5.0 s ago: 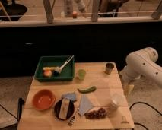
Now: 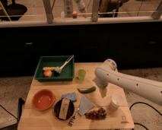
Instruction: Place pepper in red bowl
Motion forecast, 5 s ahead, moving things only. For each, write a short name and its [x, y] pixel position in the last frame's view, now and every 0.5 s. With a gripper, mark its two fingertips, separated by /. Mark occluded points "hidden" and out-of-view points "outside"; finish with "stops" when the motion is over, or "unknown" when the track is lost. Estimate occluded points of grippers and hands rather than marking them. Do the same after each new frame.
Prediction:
robot's right gripper: [103, 97]/[94, 82] [100, 97]/[92, 82] [99, 97]/[92, 83] [98, 98]/[91, 83] [98, 98]/[92, 83] [98, 98]/[92, 84] [97, 99]/[92, 84] [98, 99]/[93, 85] [98, 100]/[93, 85] stops

